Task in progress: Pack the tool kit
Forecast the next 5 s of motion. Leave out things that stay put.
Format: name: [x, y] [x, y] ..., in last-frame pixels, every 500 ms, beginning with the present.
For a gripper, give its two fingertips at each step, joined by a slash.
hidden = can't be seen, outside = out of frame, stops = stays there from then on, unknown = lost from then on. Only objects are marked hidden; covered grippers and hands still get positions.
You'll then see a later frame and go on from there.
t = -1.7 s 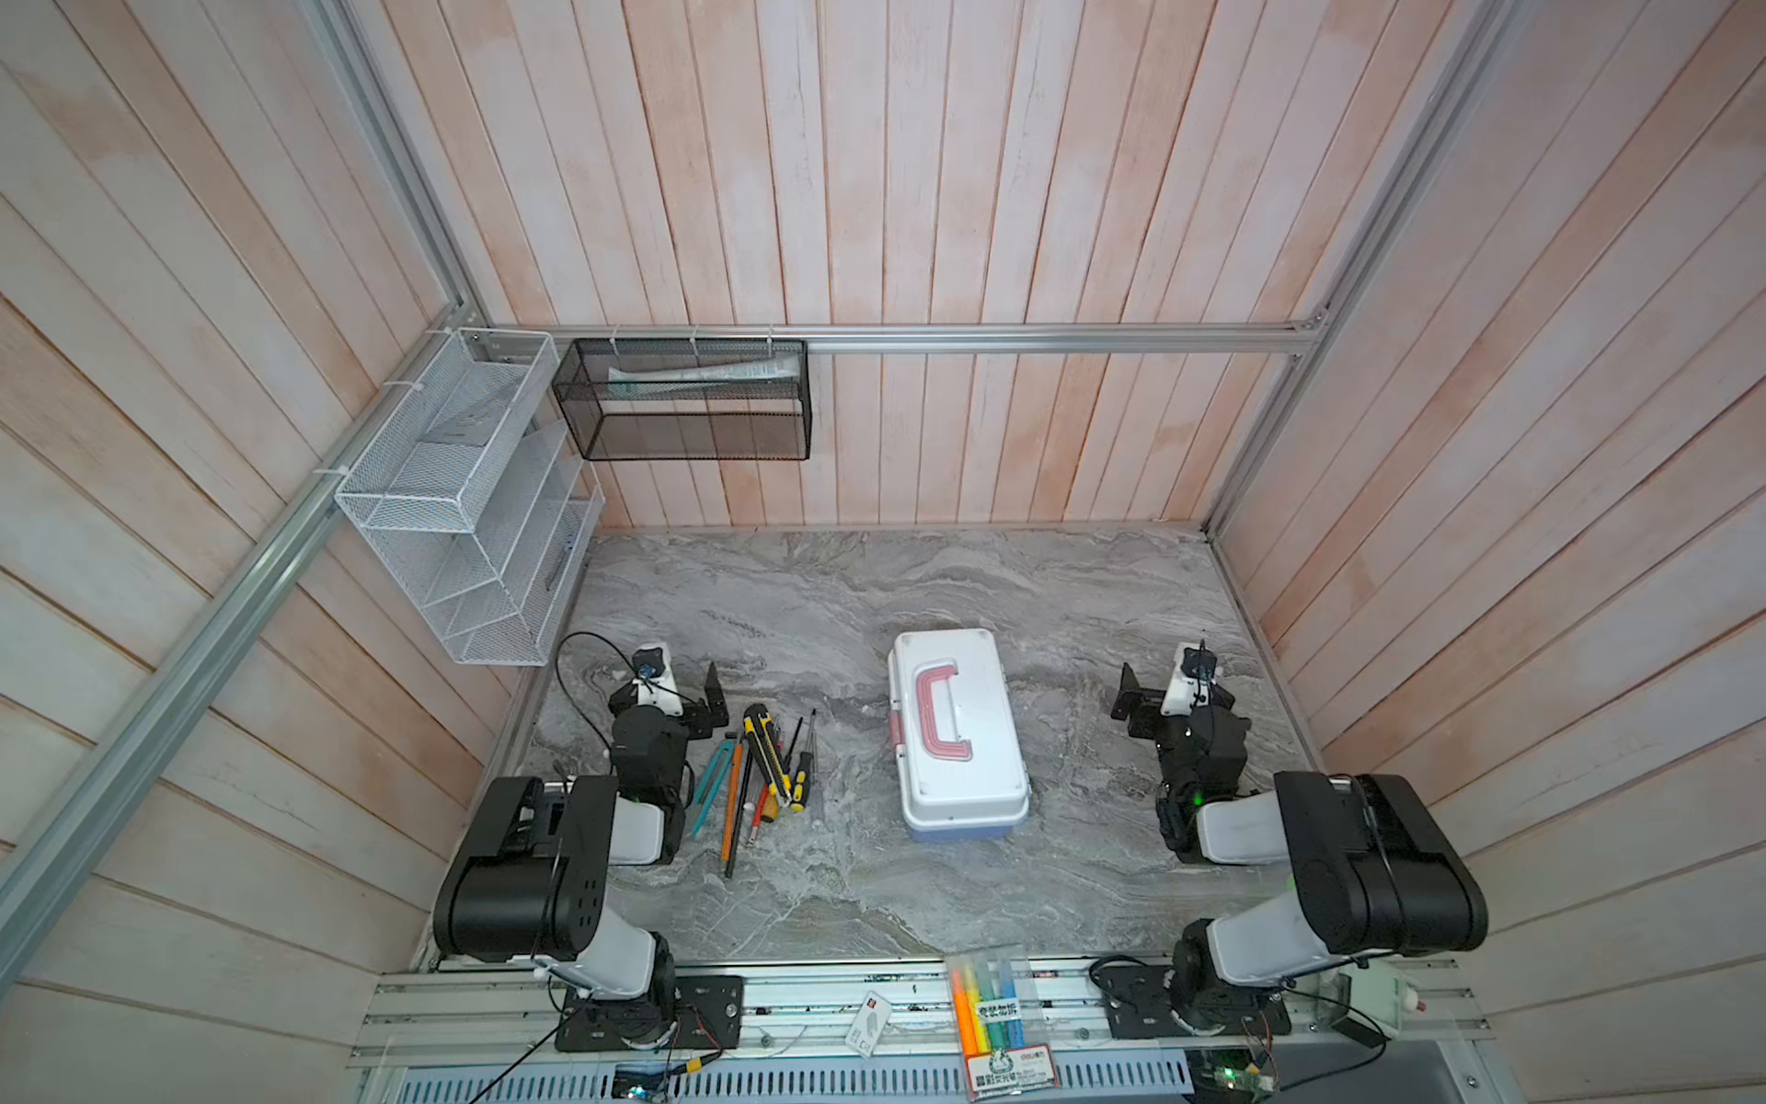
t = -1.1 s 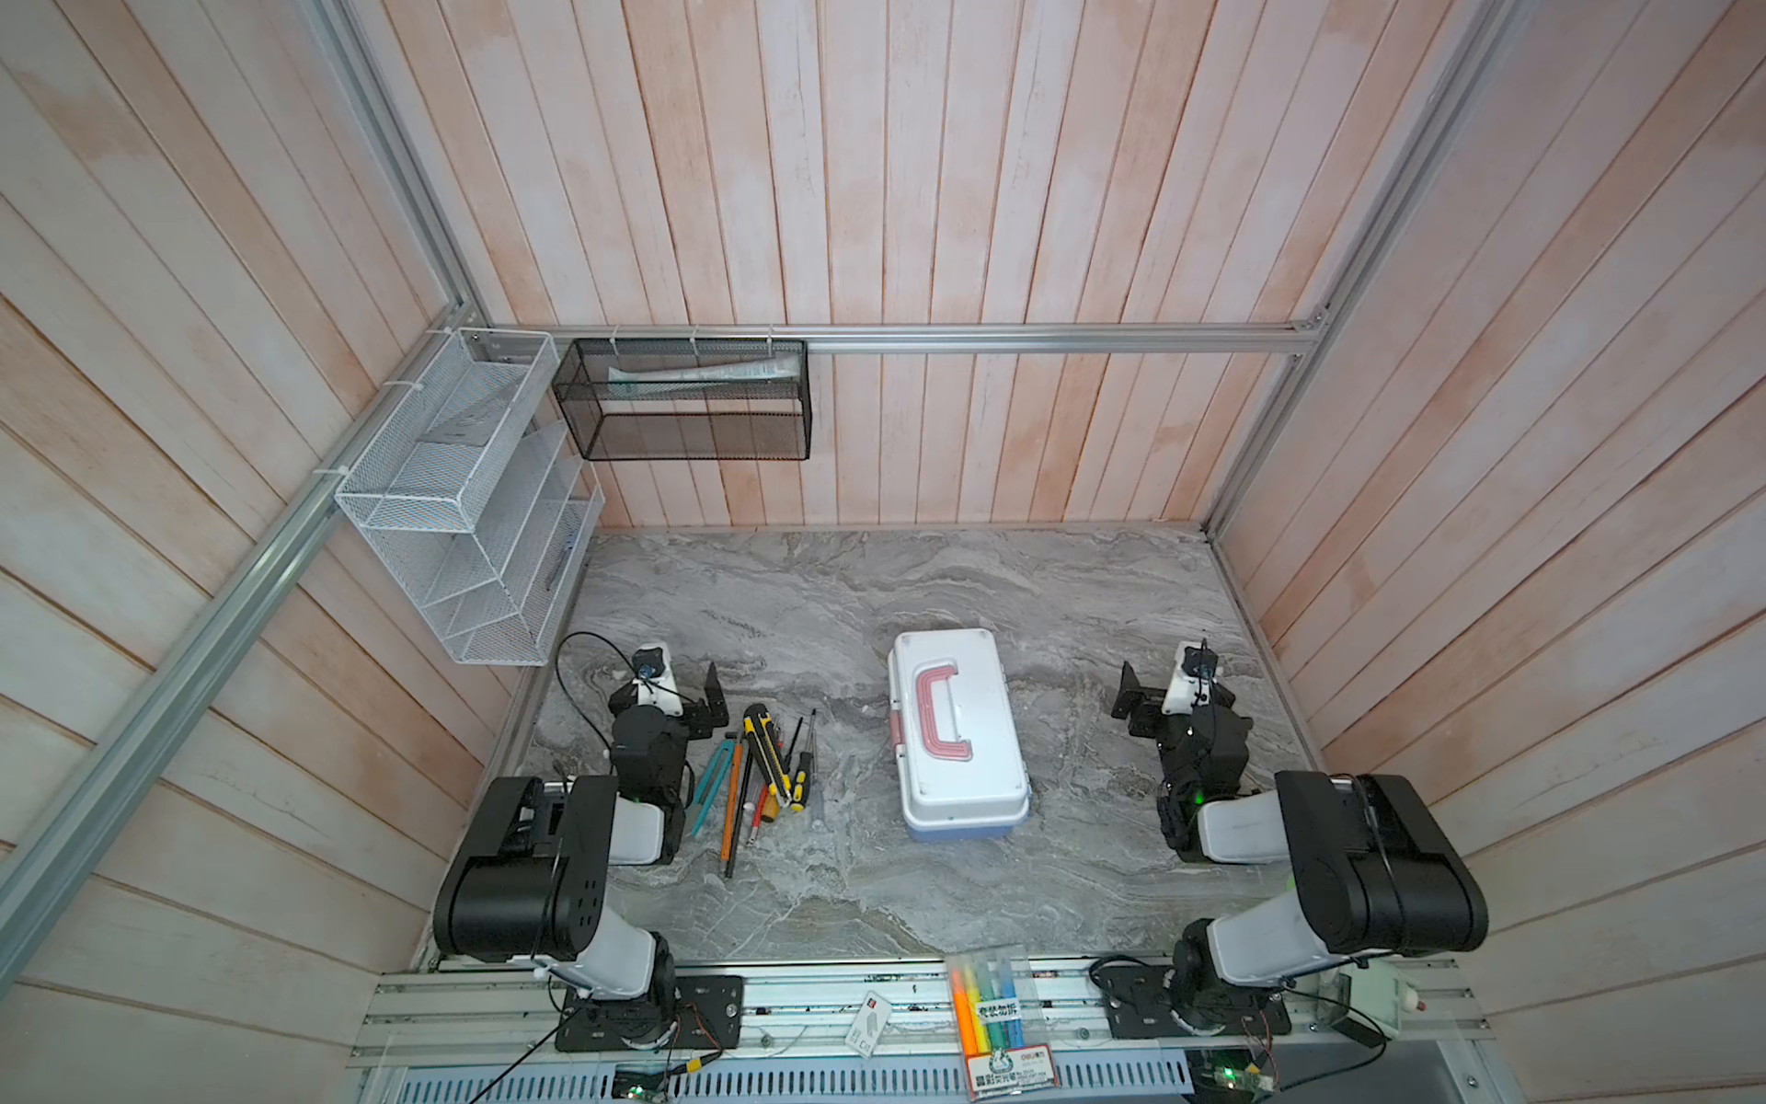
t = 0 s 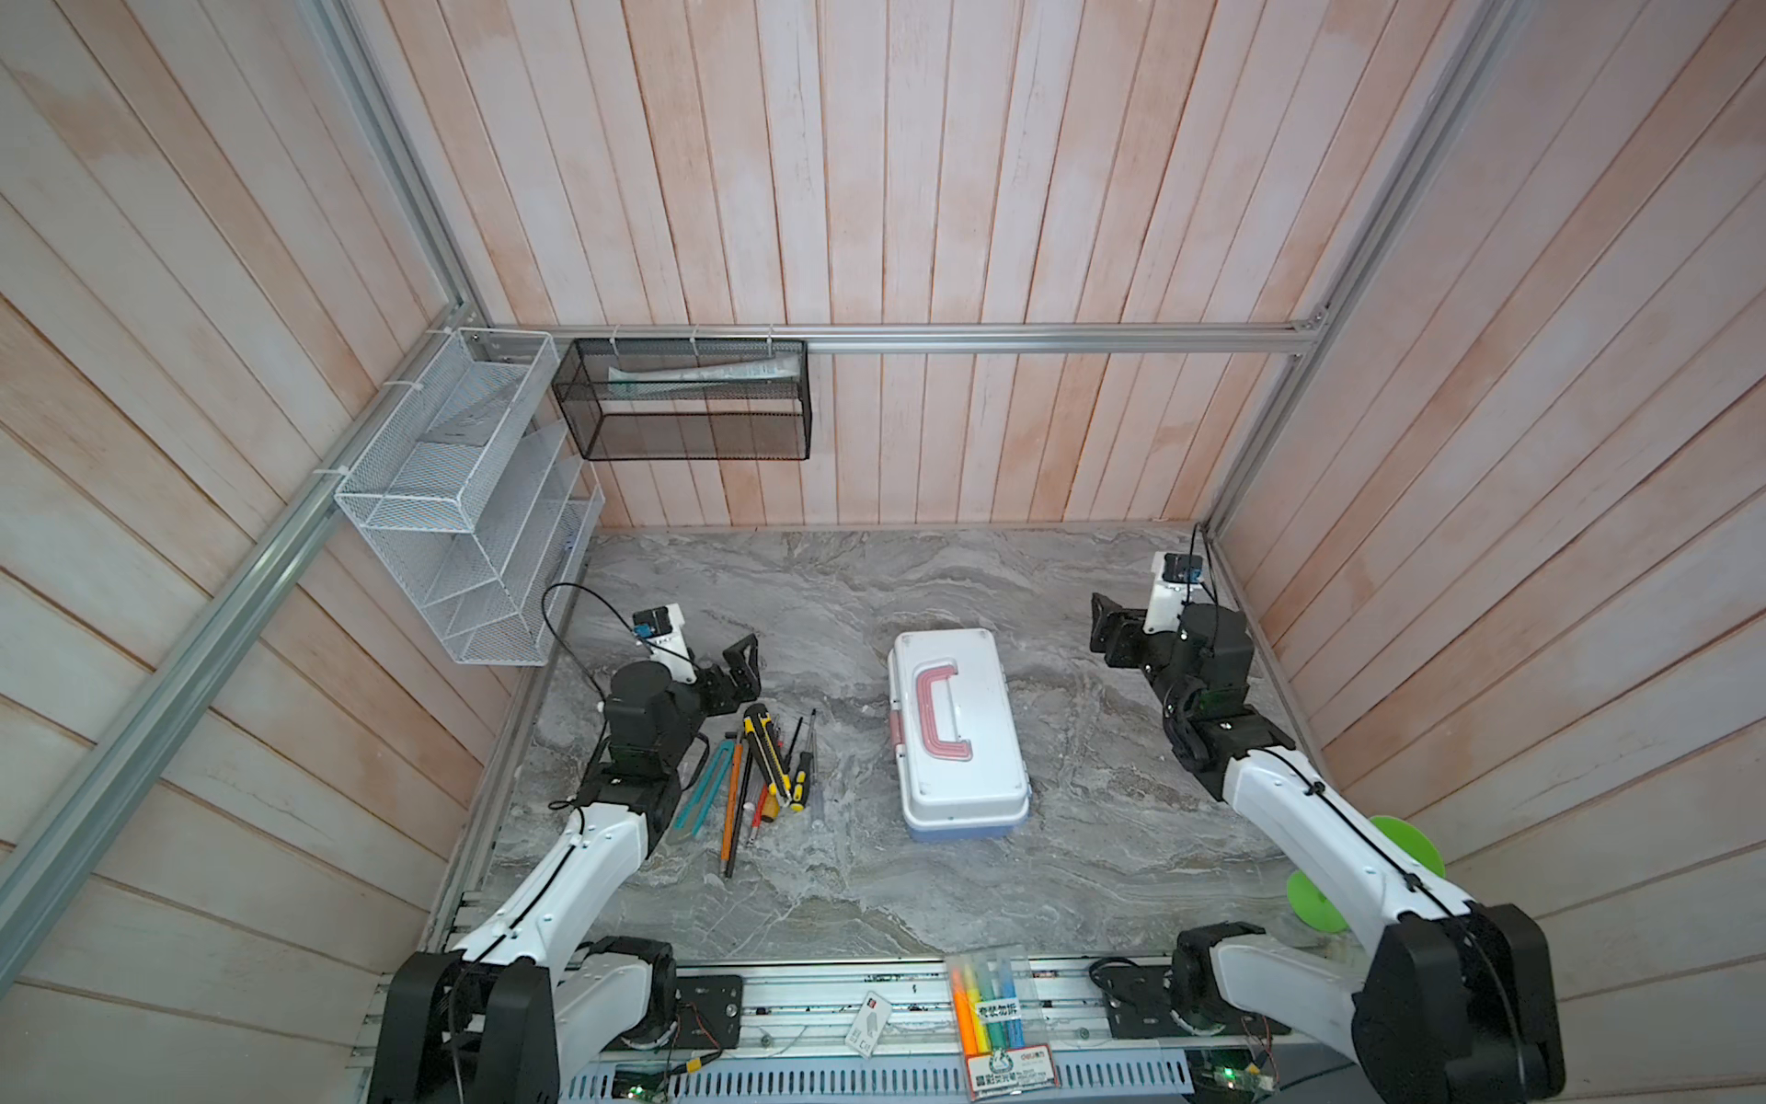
robot's left gripper: [696, 652]/[756, 641] [789, 713]/[836, 698] [827, 739]/[873, 727] [827, 744]/[874, 731] [838, 743]/[886, 733] stops
robot's right gripper: [1097, 596]/[1151, 599] [983, 656]/[1022, 651] [923, 701]/[960, 696] [900, 722]/[938, 718] [891, 709]/[930, 707] [887, 704]/[914, 702] [914, 706]/[924, 709] [931, 679]/[946, 678] [913, 691]/[947, 680] [907, 711]/[943, 695] [919, 717]/[949, 701]

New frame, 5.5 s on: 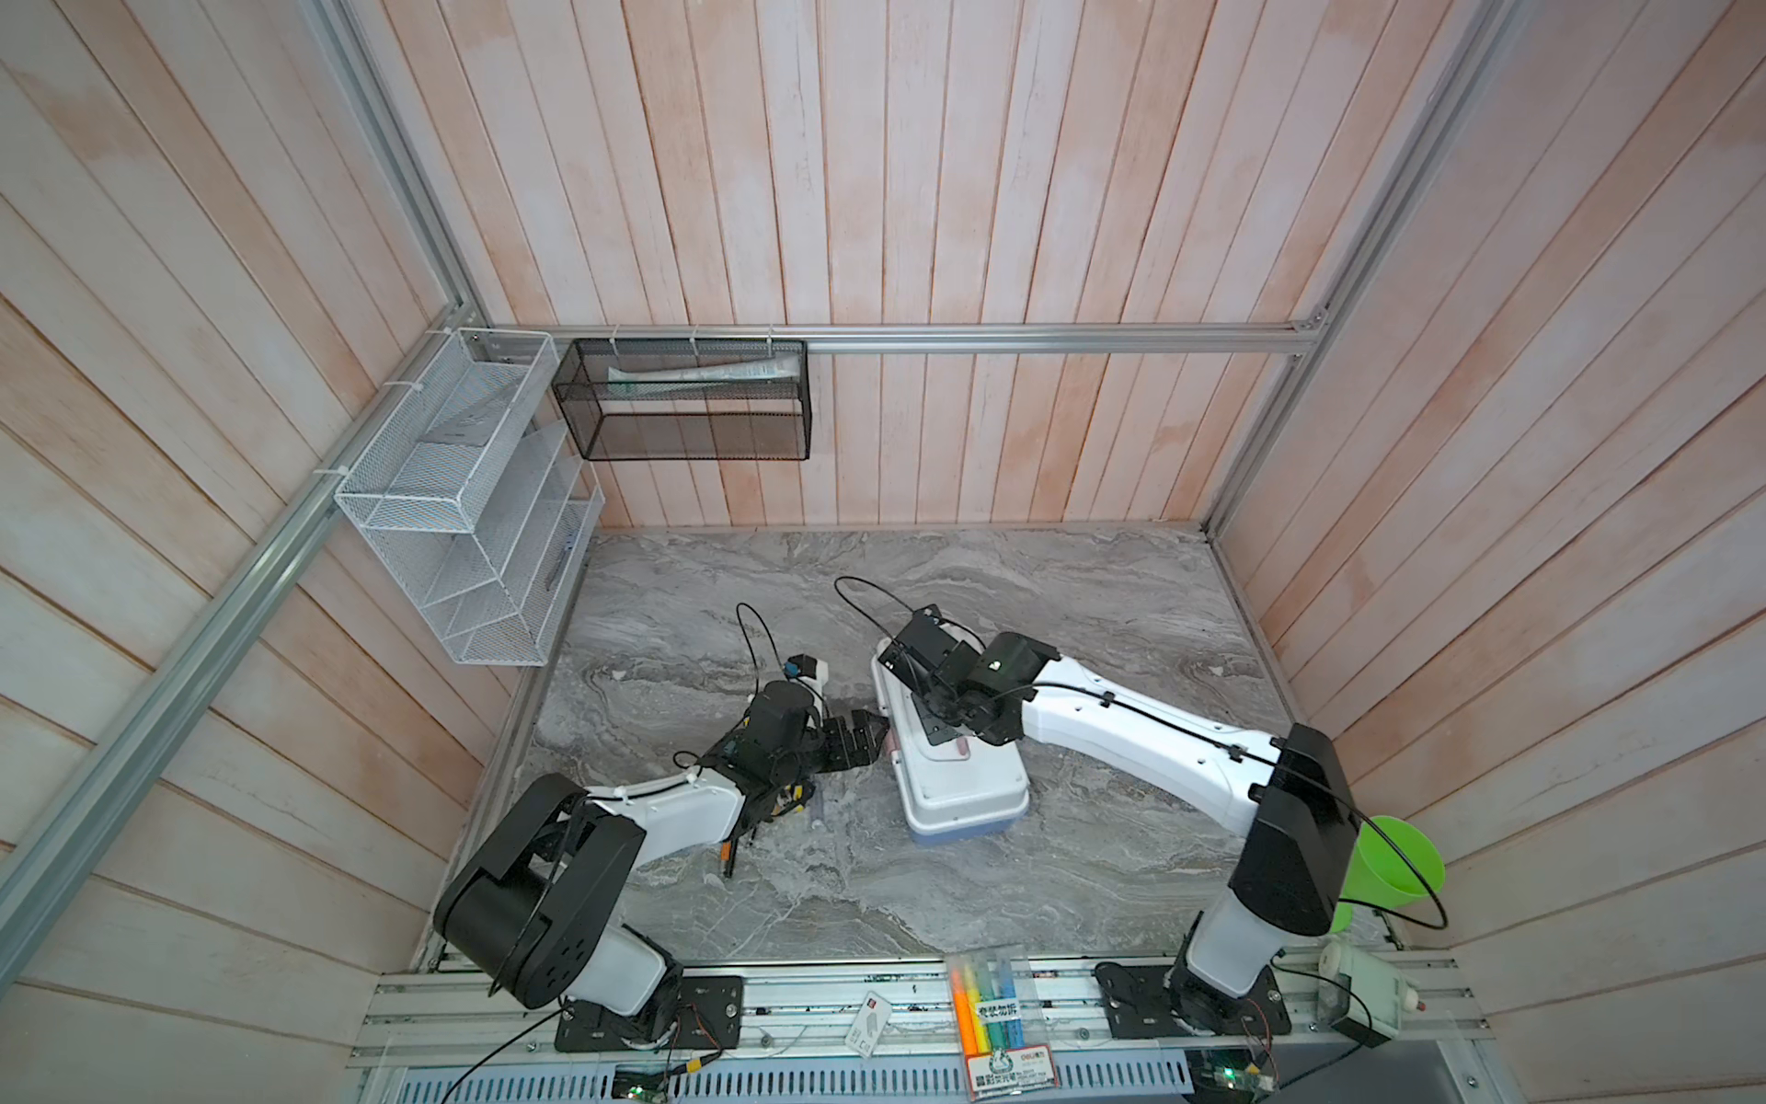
white and blue toolbox with pink handle: [949, 734] [949, 734] [932, 731] [913, 727] [929, 725] [958, 729] [969, 732] [974, 733] stops
robot's left gripper: [835, 732]/[887, 724] [832, 734]/[884, 725] [820, 729]/[871, 719] [779, 710]/[823, 697] [813, 714]/[859, 709] [880, 693]/[933, 687] [910, 693]/[968, 679] [917, 702]/[977, 685] [927, 704]/[986, 688] [938, 701]/[995, 685] [958, 694]/[1013, 680]
robot's right gripper: [946, 704]/[965, 696] [941, 708]/[950, 706] [946, 705]/[950, 705] [910, 695]/[913, 695] [959, 700]/[960, 701] [1007, 704]/[1009, 705] [1026, 718]/[1028, 719] stops

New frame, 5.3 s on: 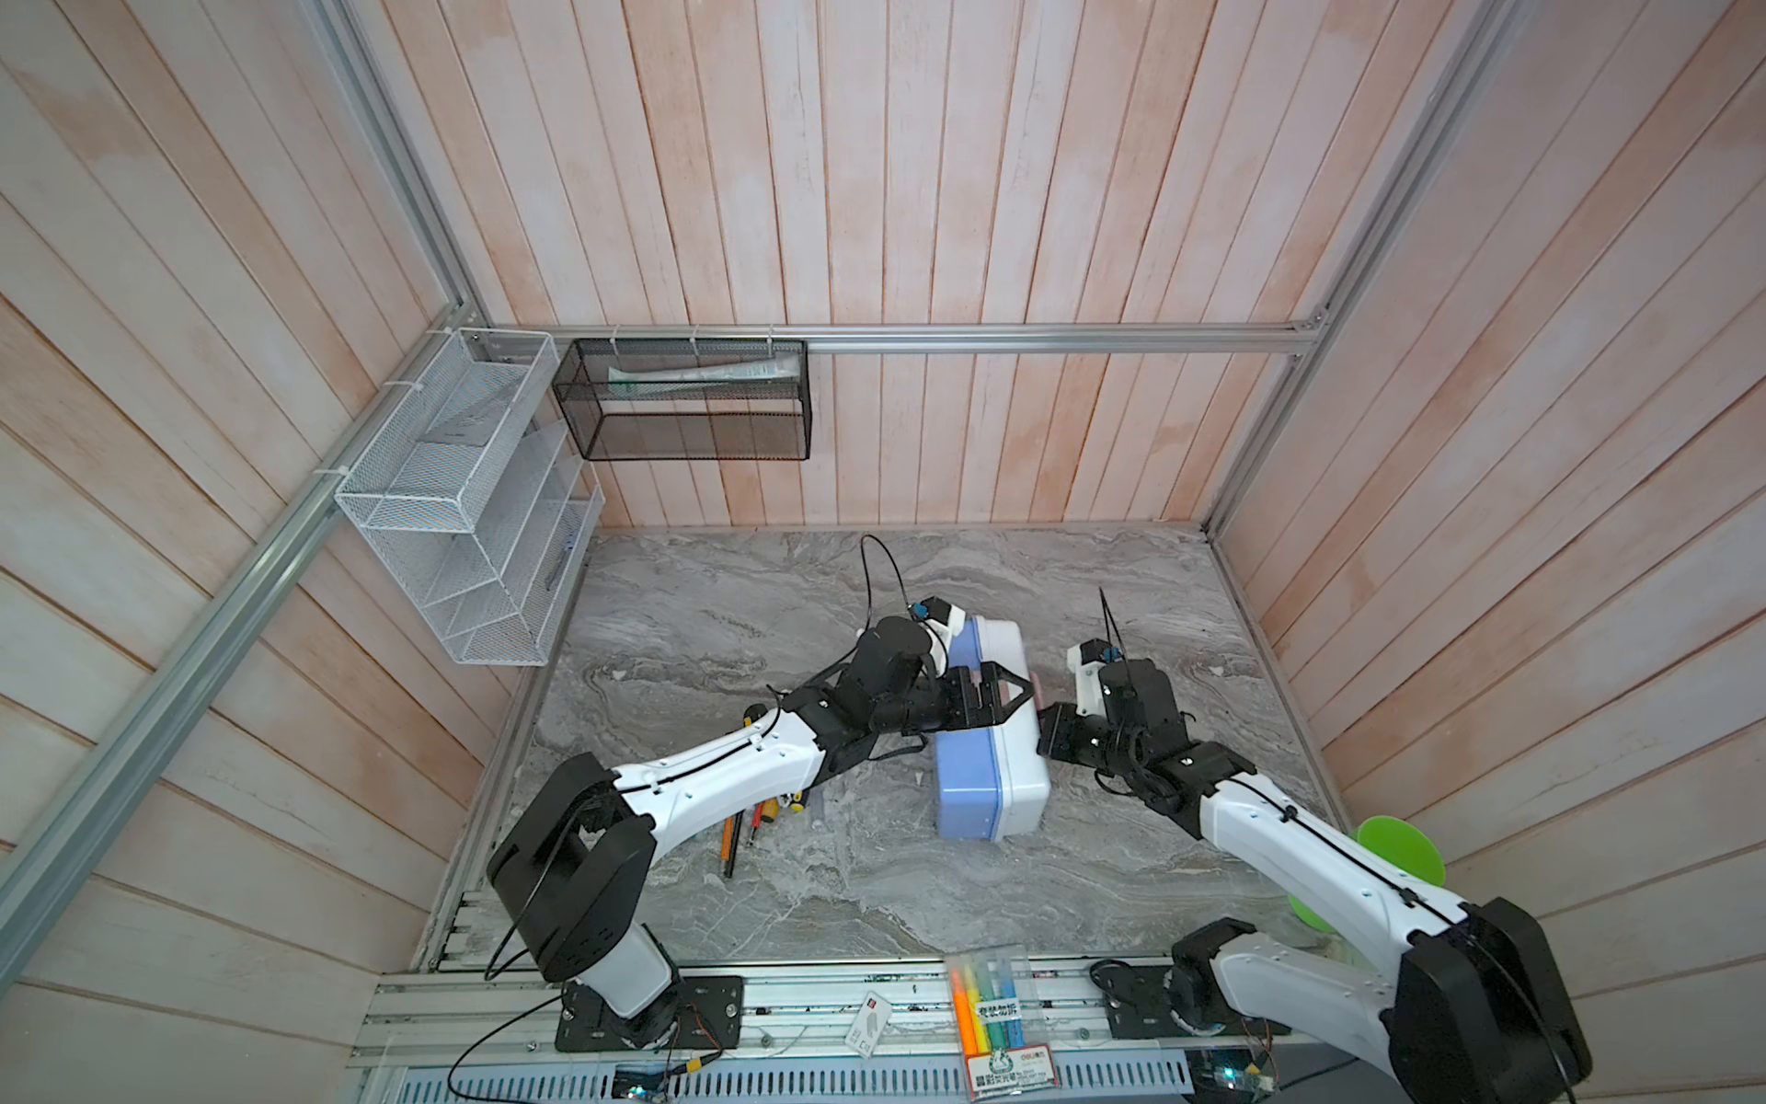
white and blue toolbox with pink handle: [991, 731] [979, 724] [983, 730] [981, 723] [973, 723] [971, 723] [977, 720] [993, 718] [1012, 723] [1032, 728] [1043, 731]
robot's left gripper: [981, 701]/[1033, 693] [933, 694]/[987, 689] [852, 707]/[909, 700] [835, 743]/[893, 735] [843, 747]/[901, 739] [849, 744]/[906, 737] [853, 744]/[910, 736] [854, 743]/[911, 735] [857, 740]/[913, 732] [862, 743]/[917, 735] [871, 733]/[926, 726]
robot's right gripper: [1028, 718]/[1030, 719] [1030, 710]/[1032, 711] [1007, 699]/[1009, 699] [1004, 693]/[1007, 694] [1000, 691]/[1002, 691] [1001, 691]/[1003, 692] [1015, 687]/[1017, 688] [1077, 679]/[1080, 680] [1116, 678]/[1127, 684] [1138, 673]/[1150, 680] [1141, 660]/[1155, 665]

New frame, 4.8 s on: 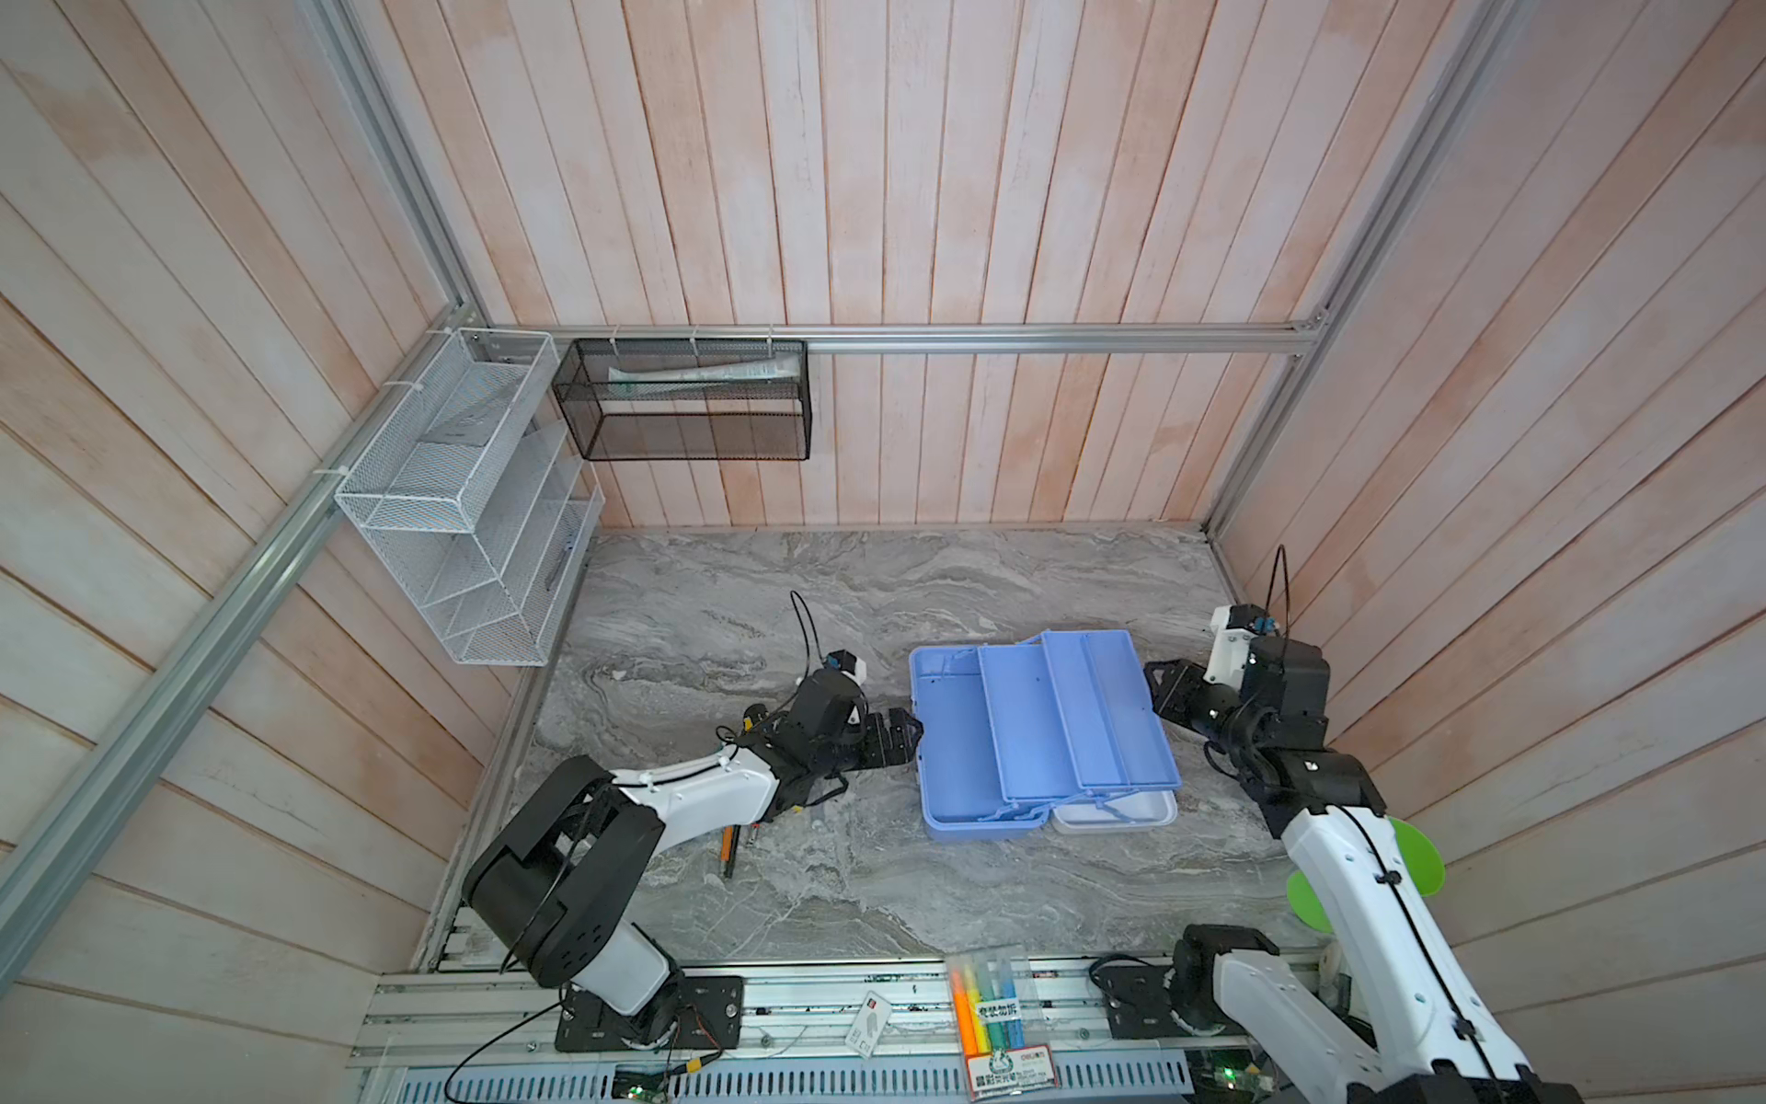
robot's left gripper: [866, 736]/[921, 729] [900, 744]/[955, 744] [922, 762]/[976, 764] [935, 774]/[990, 778] [791, 688]/[850, 668] [637, 759]/[700, 720] [614, 765]/[675, 721] stops
robot's right gripper: [1149, 666]/[1162, 672] [1092, 670]/[1108, 673] [1076, 682]/[1093, 684] [1054, 656]/[1072, 657] [960, 642]/[983, 638] [823, 791]/[847, 778] [812, 802]/[837, 788] [808, 808]/[830, 795] [838, 809]/[848, 803] [859, 775]/[866, 772] [960, 701]/[967, 698]

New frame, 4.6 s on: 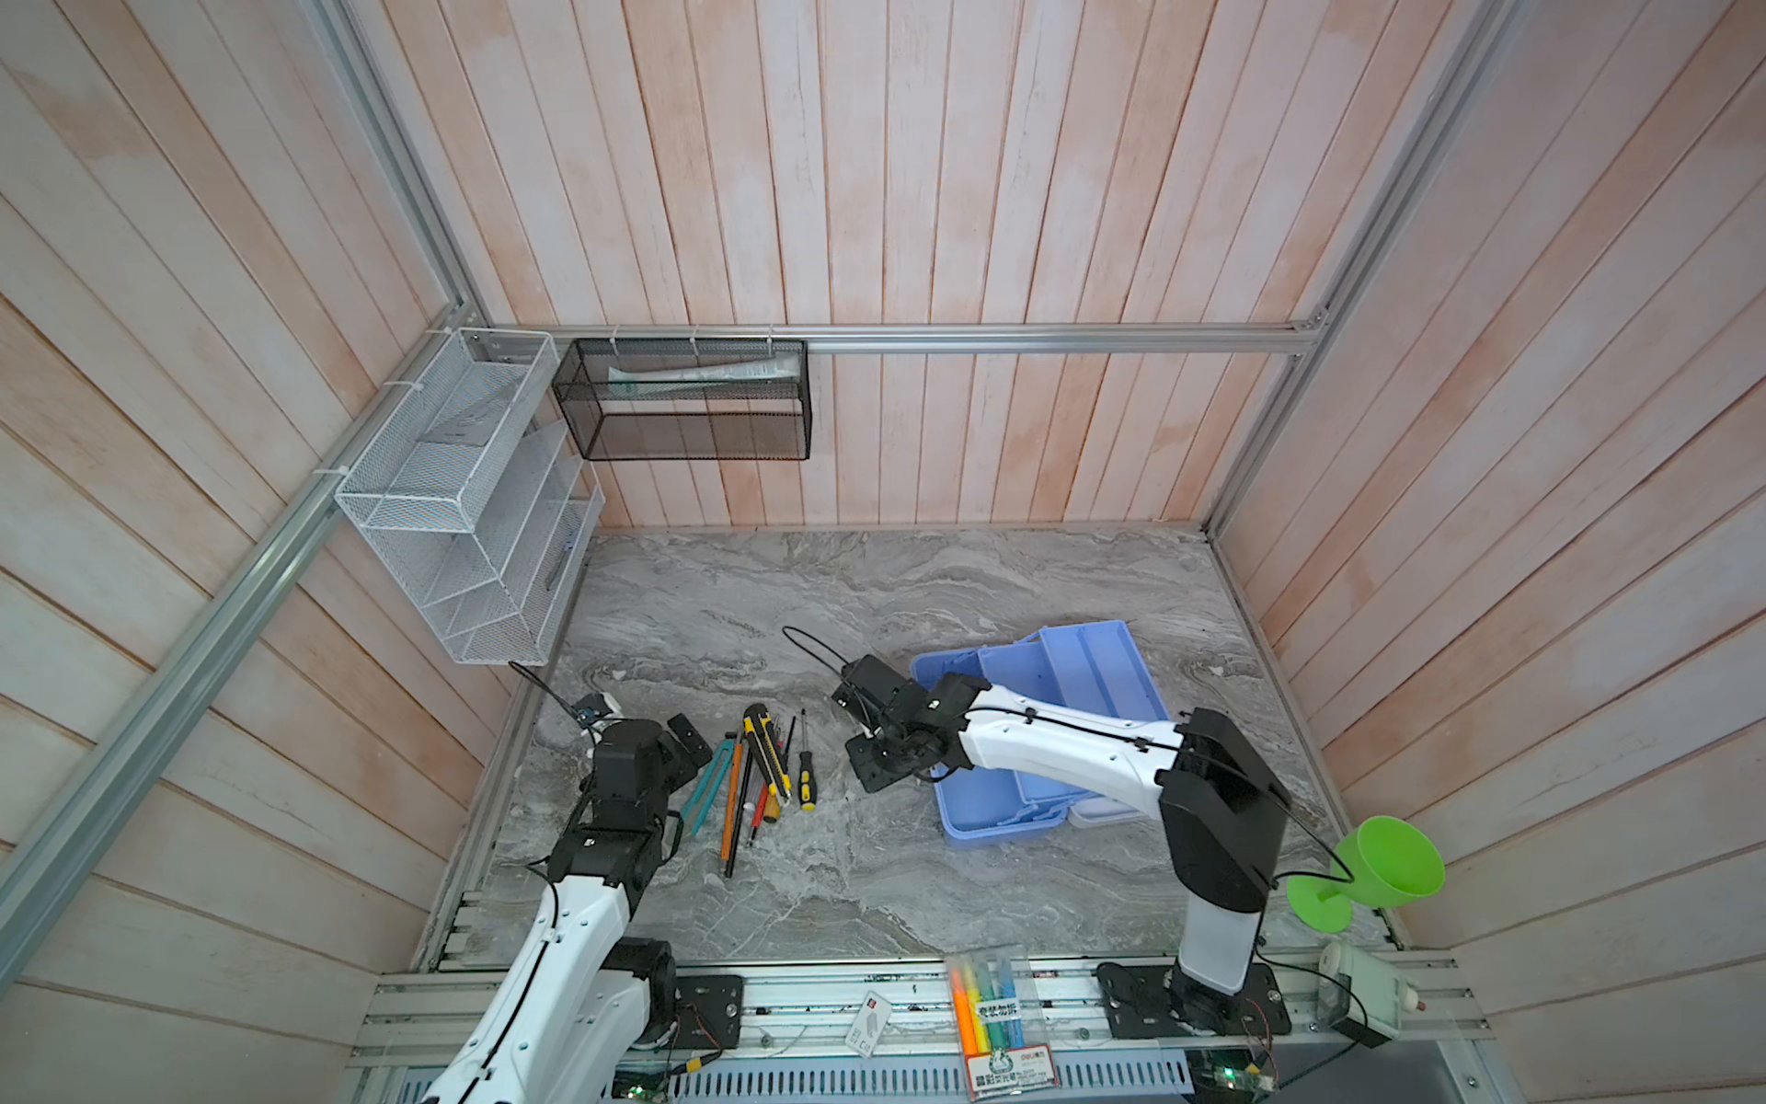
black and yellow screwdriver: [808, 765] [808, 765] [808, 765] [808, 765] [808, 765] [808, 765] [808, 765] [808, 765] [820, 759] [864, 734] [988, 668]
robot's right gripper: [869, 761]/[876, 758] [992, 690]/[999, 688] [1087, 709]/[1095, 708] [1086, 720]/[1094, 718] [1075, 690]/[1099, 686] [890, 718]/[913, 708] [808, 763]/[830, 751] [793, 779]/[815, 766] [812, 782]/[822, 775] [859, 755]/[869, 749] [974, 676]/[985, 673]

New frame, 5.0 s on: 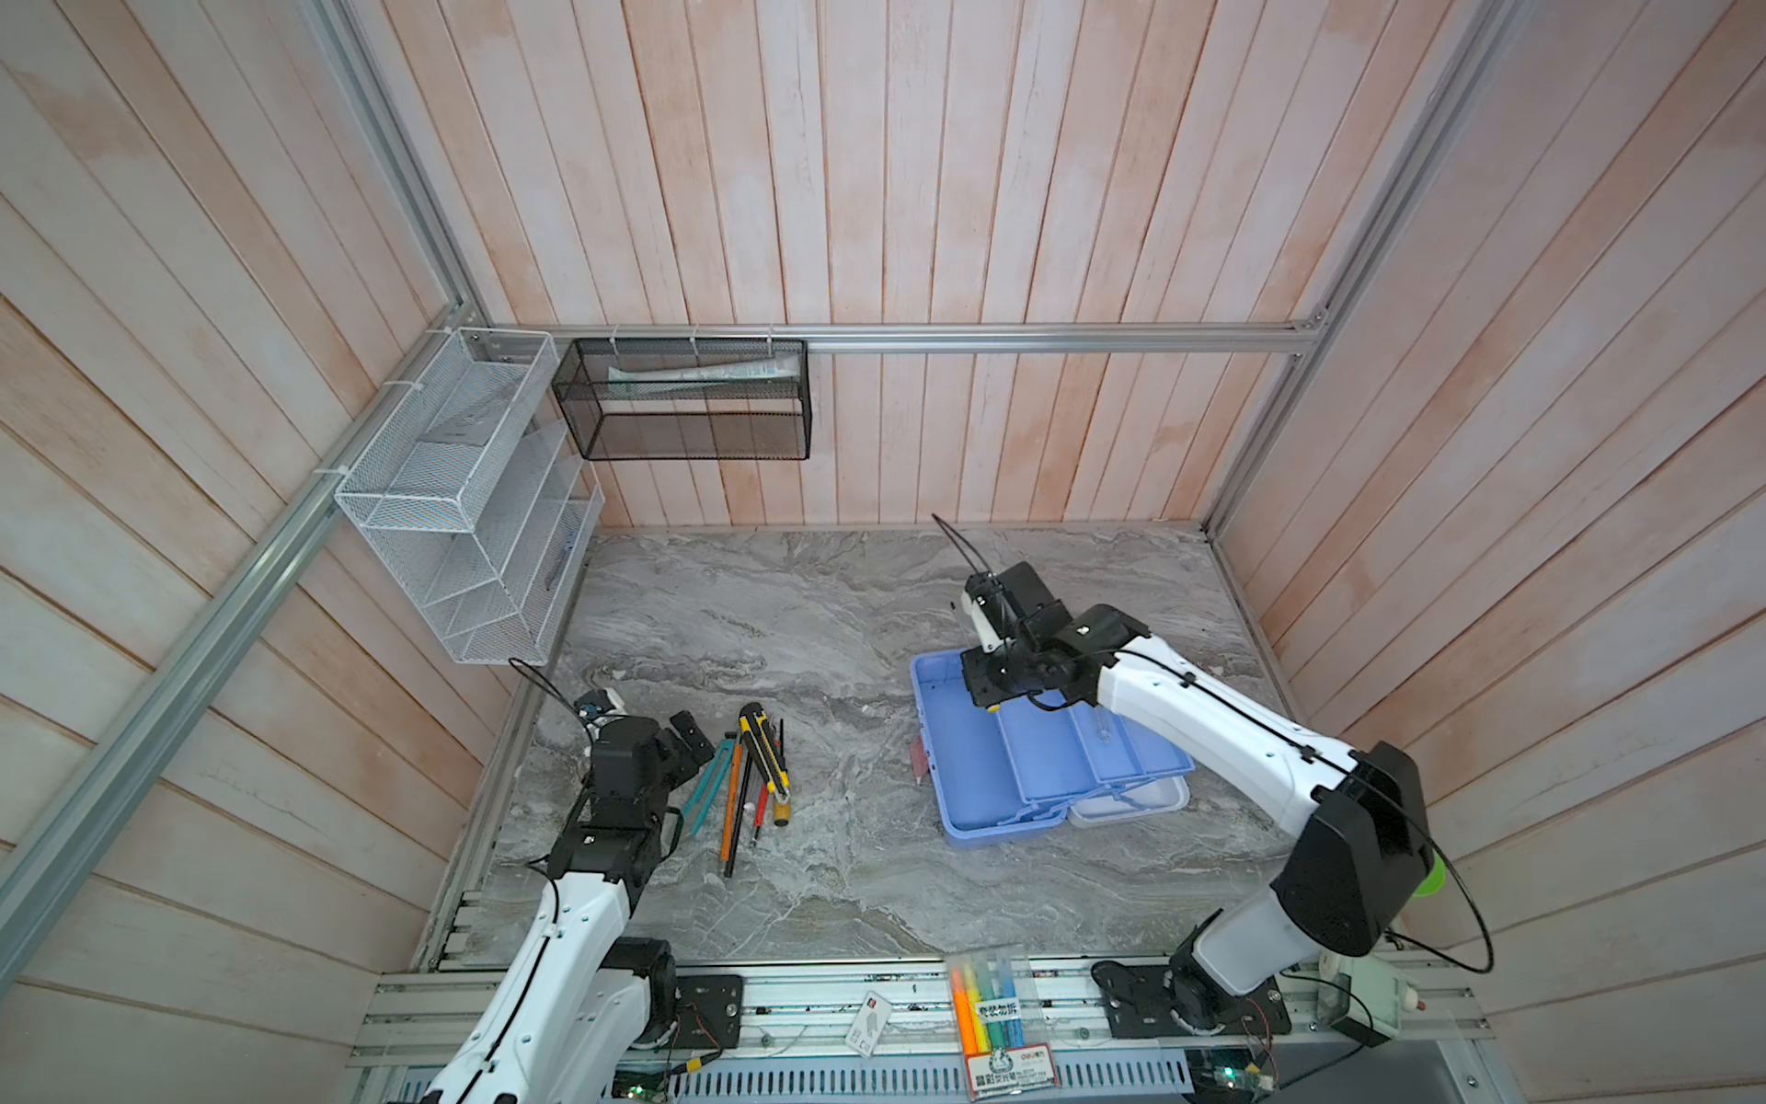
black and yellow screwdriver: [988, 668] [1048, 683] [1085, 693] stops
yellow and black utility knife: [764, 751] [764, 751] [764, 751] [764, 751] [764, 751] [764, 751] [764, 751] [762, 751] [759, 753] [771, 733] [883, 695]
orange-handled screwdriver: [781, 776] [781, 776] [781, 776] [781, 776] [781, 776] [781, 776] [781, 776] [781, 776] [785, 776] [805, 772] [821, 768]
robot's right gripper: [974, 676]/[985, 673] [1080, 672]/[1092, 671] [1083, 701]/[1094, 700] [1073, 690]/[1098, 687] [885, 701]/[908, 691] [760, 741]/[794, 720] [751, 771]/[784, 747] [749, 770]/[773, 752] [755, 764]/[771, 752] [769, 746]/[786, 734] [867, 709]/[886, 700]

